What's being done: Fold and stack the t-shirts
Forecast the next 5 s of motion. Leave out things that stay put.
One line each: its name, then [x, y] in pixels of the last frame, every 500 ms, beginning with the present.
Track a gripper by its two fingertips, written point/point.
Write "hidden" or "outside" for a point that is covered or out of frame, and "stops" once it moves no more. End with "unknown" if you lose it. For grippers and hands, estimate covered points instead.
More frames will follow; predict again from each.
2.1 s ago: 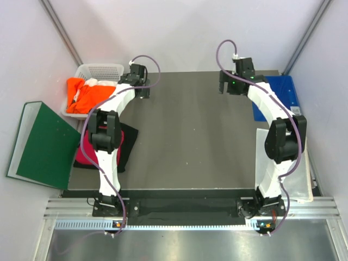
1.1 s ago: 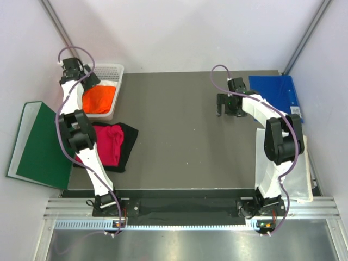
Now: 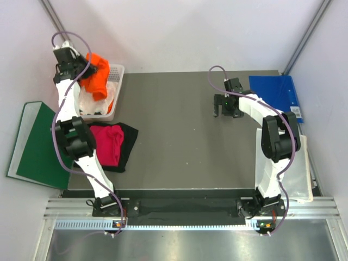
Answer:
orange t-shirt: [96, 76] [177, 90] [202, 112] [206, 125] [210, 119] [209, 115] [187, 132] [187, 132] [187, 132] [188, 132] [187, 125]
robot's left gripper: [97, 69]/[98, 68] [184, 75]/[185, 75] [173, 120]/[185, 120] [185, 111]/[195, 111] [183, 113]/[194, 113] [168, 113]/[182, 112] [148, 115]/[162, 110] [175, 114]/[175, 114] [162, 116]/[177, 116] [166, 119]/[166, 119] [157, 106]/[157, 106]
robot's right gripper: [216, 116]/[233, 117] [223, 112]/[239, 116] [226, 106]/[242, 112] [216, 115]/[228, 119] [221, 105]/[221, 105] [189, 83]/[189, 83] [172, 117]/[186, 112] [195, 118]/[209, 118] [199, 119]/[213, 120] [203, 117]/[217, 119] [208, 119]/[208, 119]

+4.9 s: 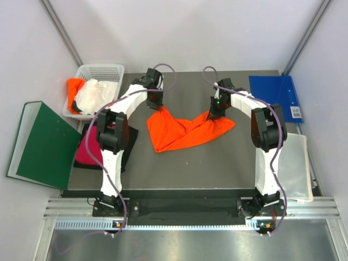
orange t-shirt: [186, 129] [192, 107] [196, 125] [199, 126] [199, 126] [199, 126] [199, 125] [201, 111] [194, 123] [189, 127] [194, 123]
robot's left gripper: [160, 110]/[160, 110] [147, 84]/[147, 84] [141, 113]/[141, 113] [139, 123]/[139, 123] [138, 121]/[138, 121] [139, 122]/[139, 122] [139, 115]/[139, 115] [137, 88]/[137, 88] [122, 129]/[139, 123] [152, 121]/[168, 120] [152, 131]/[167, 134]
robot's right gripper: [208, 120]/[208, 120] [221, 89]/[221, 89] [223, 137]/[236, 140] [218, 107]/[235, 111] [230, 111]/[241, 115] [227, 124]/[232, 126] [229, 114]/[229, 114] [241, 67]/[241, 67] [242, 109]/[242, 109] [239, 108]/[239, 108] [235, 75]/[235, 75]

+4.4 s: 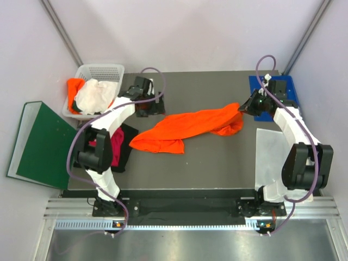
orange t-shirt: [188, 128] [193, 124] [198, 119] [202, 114] [200, 117] [200, 117] [200, 117] [199, 115] [196, 113] stops
robot's left gripper: [148, 116]/[164, 114] [153, 129]/[169, 131] [150, 132]/[154, 133] [146, 112]/[146, 112] [144, 116]/[161, 118] [148, 130]/[159, 132] [152, 136]/[152, 136] [149, 117]/[149, 117] [144, 106]/[144, 106] [134, 101]/[148, 101] [132, 111]/[149, 111]
robot's right gripper: [240, 109]/[240, 109] [236, 85]/[236, 85] [231, 73]/[231, 73] [227, 61]/[230, 67] [223, 81]/[232, 92] [223, 95]/[233, 106] [224, 94]/[229, 101] [210, 98]/[212, 100] [210, 101]/[212, 103] [213, 101]/[215, 104] [213, 95]/[213, 95]

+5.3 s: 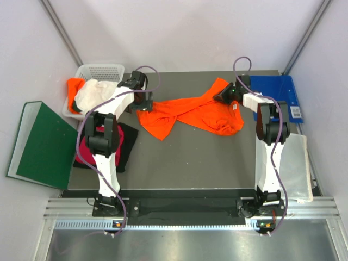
robot's left gripper: [132, 113]/[148, 112] [132, 113]/[149, 112] [134, 115]/[151, 115] [137, 121]/[151, 121] [146, 121]/[146, 121] [140, 115]/[142, 115] [139, 113]/[139, 113] [129, 88]/[129, 88] [128, 98]/[128, 98] [128, 105]/[128, 105] [128, 105]/[128, 105]
robot's right gripper: [213, 98]/[214, 99] [217, 103]/[218, 105] [216, 103]/[216, 104] [215, 102]/[215, 102] [215, 103]/[215, 103] [215, 103]/[215, 103] [215, 102]/[215, 102] [222, 81]/[222, 81] [225, 104]/[225, 104] [223, 109]/[236, 118] [228, 111]/[236, 120]

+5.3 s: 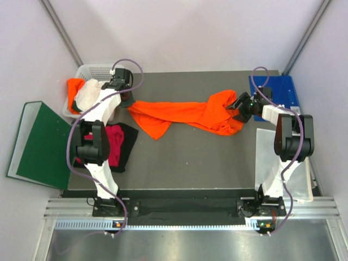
orange t-shirt: [192, 114] [192, 114] [192, 114] [192, 114] [192, 110] [194, 103] [186, 114] [195, 128] [197, 132] [195, 128] [194, 130]
robot's left gripper: [128, 106]/[128, 106] [128, 107]/[128, 107] [128, 107]/[128, 107] [128, 108]/[128, 108] [130, 97]/[130, 97] [134, 78]/[134, 78] [88, 75]/[88, 75] [110, 70]/[110, 70] [140, 92]/[140, 92] [140, 81]/[140, 81] [138, 89]/[138, 89]
robot's right gripper: [226, 109]/[233, 117] [226, 109]/[231, 117] [226, 111]/[229, 116] [224, 112]/[224, 112] [227, 89]/[227, 89] [259, 69]/[259, 69] [303, 97]/[303, 97] [306, 63]/[306, 63] [243, 70]/[243, 70] [237, 76]/[237, 76] [238, 81]/[238, 81]

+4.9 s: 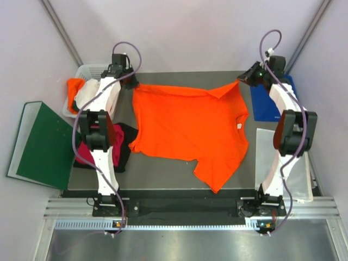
orange t-shirt: [194, 129] [196, 137] [196, 140] [196, 141] [196, 141] [196, 138] [197, 128] [199, 121] stops
robot's left gripper: [138, 86]/[138, 86] [137, 103]/[137, 103] [126, 122]/[142, 117] [121, 115]/[138, 109] [129, 103]/[144, 98] [139, 106]/[144, 104] [143, 99]/[143, 99] [143, 89]/[145, 88] [136, 100]/[149, 93] [137, 116]/[150, 111] [138, 130]/[143, 128]
robot's right gripper: [238, 78]/[238, 78] [243, 101]/[243, 101] [242, 132]/[242, 132] [238, 144]/[254, 151] [236, 127]/[251, 135] [237, 115]/[237, 115] [235, 96]/[235, 96] [237, 92]/[237, 92] [234, 90]/[247, 99] [233, 129]/[245, 137] [228, 150]/[236, 158]

